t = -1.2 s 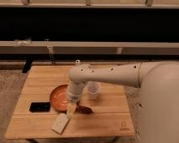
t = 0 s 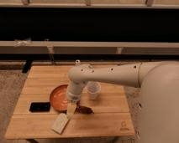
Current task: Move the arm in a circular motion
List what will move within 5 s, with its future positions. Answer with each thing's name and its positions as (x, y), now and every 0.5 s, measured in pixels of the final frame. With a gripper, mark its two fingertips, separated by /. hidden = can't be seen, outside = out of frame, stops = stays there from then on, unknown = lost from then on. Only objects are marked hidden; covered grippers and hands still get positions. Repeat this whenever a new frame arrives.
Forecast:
robot's right gripper: (68, 118)/(65, 100) (68, 118)/(65, 100) (68, 118)/(65, 100) (68, 119)/(64, 100) (81, 117)/(78, 96) (95, 106)/(93, 87) (98, 94)/(96, 78) (91, 86)/(89, 71) (80, 80)/(77, 65) (72, 77)/(67, 62) (60, 82)/(52, 67)

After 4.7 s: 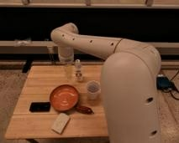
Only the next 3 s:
robot's right gripper: (68, 79)/(62, 64) (52, 85)/(44, 70) (38, 95)/(25, 81) (31, 115)/(13, 99) (48, 126)/(33, 106) (73, 124)/(63, 101) (88, 117)/(83, 95)

